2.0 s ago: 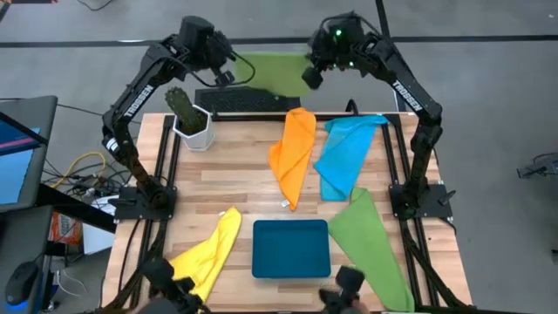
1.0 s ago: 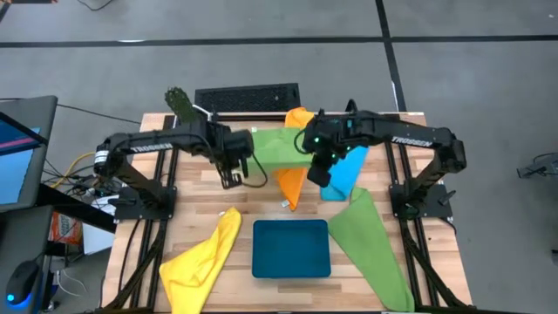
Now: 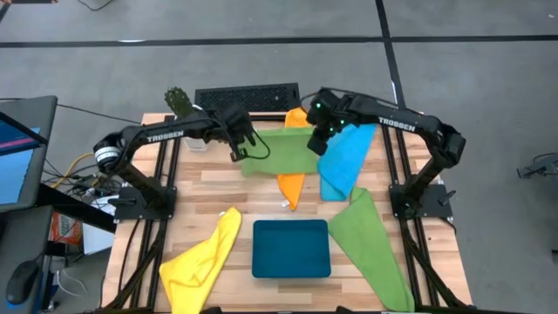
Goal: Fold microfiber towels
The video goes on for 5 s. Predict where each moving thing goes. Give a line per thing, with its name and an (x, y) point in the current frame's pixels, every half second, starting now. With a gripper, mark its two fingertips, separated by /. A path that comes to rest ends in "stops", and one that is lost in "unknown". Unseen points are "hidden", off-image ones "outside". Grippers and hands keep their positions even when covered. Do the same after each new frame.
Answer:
light green microfiber towel: (280, 152) (280, 150) (280, 150) (280, 150) (280, 150) (280, 150) (279, 150) (279, 151) (278, 155) (277, 160) (276, 163)
robot's left gripper: (241, 136)/(241, 136) (243, 134)/(243, 134) (245, 130)/(245, 130) (246, 130)/(247, 132) (243, 134)/(245, 140) (243, 163)/(244, 171) (246, 164)/(248, 173) (246, 166)/(247, 174) (242, 166)/(242, 167) (236, 170)/(236, 170) (233, 174)/(234, 182)
robot's right gripper: (313, 137)/(313, 136) (313, 131)/(314, 131) (312, 135)/(313, 134) (312, 130)/(314, 127) (312, 131)/(315, 124) (311, 166)/(311, 159) (311, 175)/(310, 168) (314, 173)/(313, 167) (316, 169)/(316, 169) (313, 179)/(313, 179) (313, 187)/(313, 186)

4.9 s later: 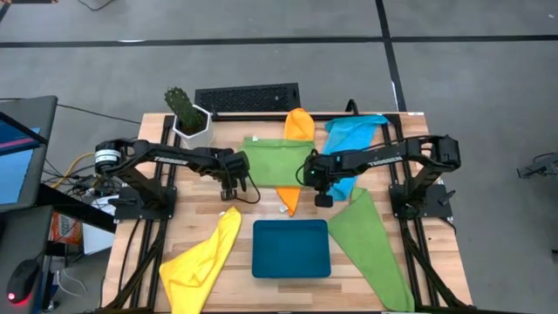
robot's left gripper: (234, 176)/(235, 182) (258, 158)/(261, 164) (288, 178)/(288, 178) (294, 183)/(294, 183) (292, 184)/(292, 184) (290, 190)/(290, 190) (289, 192)/(289, 192) (276, 186)/(276, 186) (274, 185)/(274, 185) stops
robot's right gripper: (313, 187)/(313, 187) (312, 187)/(312, 186) (311, 187)/(311, 186) (311, 187)/(311, 186) (311, 187)/(311, 186) (308, 187)/(308, 186) (295, 184)/(295, 183) (289, 184)/(289, 183) (286, 189)/(286, 187) (282, 187)/(281, 186) (280, 188)/(280, 185)

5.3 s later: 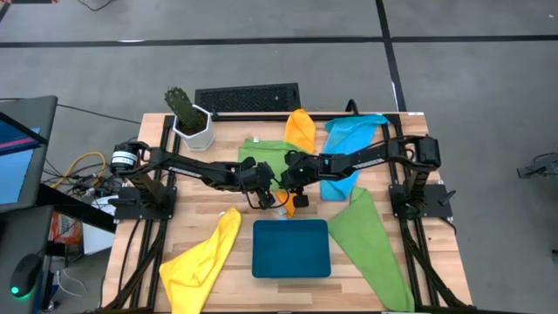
robot's right gripper: (280, 189)/(279, 185) (281, 190)/(279, 182) (281, 182)/(280, 171) (300, 181)/(297, 172) (299, 181)/(297, 173) (296, 177)/(295, 173) (290, 172)/(290, 171) (285, 173)/(284, 171) (283, 173)/(282, 170) (281, 169)/(280, 166) (279, 169)/(278, 165)

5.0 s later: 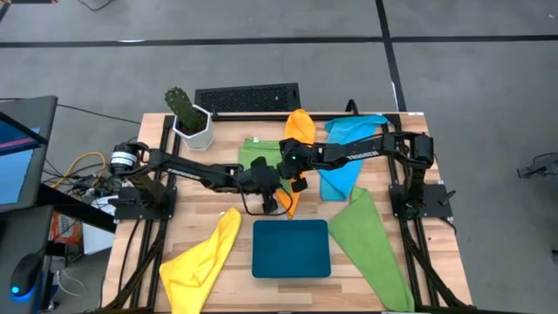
robot's right gripper: (279, 169)/(278, 165) (280, 169)/(279, 165) (278, 164)/(277, 160) (300, 168)/(299, 164) (299, 177)/(295, 171) (304, 171)/(300, 164) (300, 163)/(299, 160) (294, 154)/(294, 153) (285, 150)/(285, 149) (280, 147)/(279, 143) (282, 138)/(282, 130)

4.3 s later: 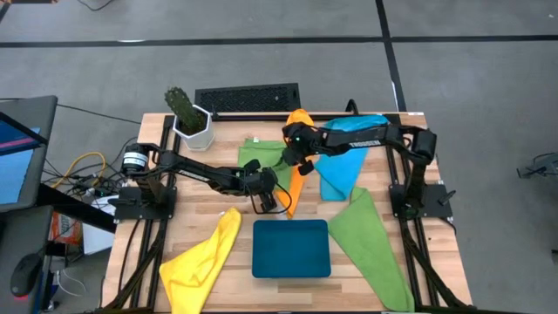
robot's left gripper: (274, 185)/(274, 185) (273, 186)/(273, 186) (273, 186)/(273, 186) (272, 187)/(272, 187) (272, 187)/(272, 187) (272, 187)/(272, 187) (272, 187)/(272, 187) (272, 187)/(272, 187) (272, 187)/(272, 187) (267, 186)/(267, 186) (250, 161)/(250, 161)
robot's right gripper: (285, 152)/(283, 150) (280, 145)/(278, 138) (297, 141)/(296, 133) (290, 153)/(289, 146) (291, 151)/(290, 144) (288, 147)/(288, 146) (283, 144)/(283, 142) (278, 137)/(278, 134) (277, 138)/(277, 131) (277, 131)/(279, 119) (272, 169)/(271, 164)

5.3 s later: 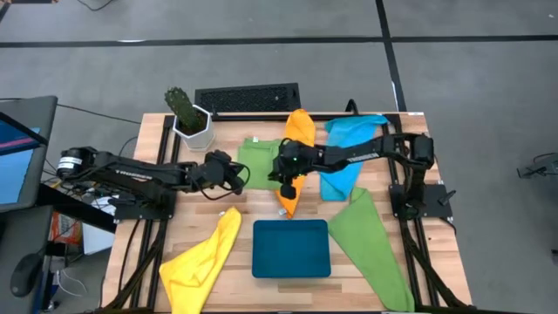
robot's left gripper: (244, 167)/(244, 167) (243, 167)/(243, 167) (243, 167)/(243, 167) (243, 167)/(243, 167) (243, 167)/(243, 167) (243, 168)/(243, 168) (241, 166)/(242, 168) (239, 168)/(241, 169) (233, 178)/(235, 179) (232, 180)/(235, 183) (239, 182)/(243, 187)

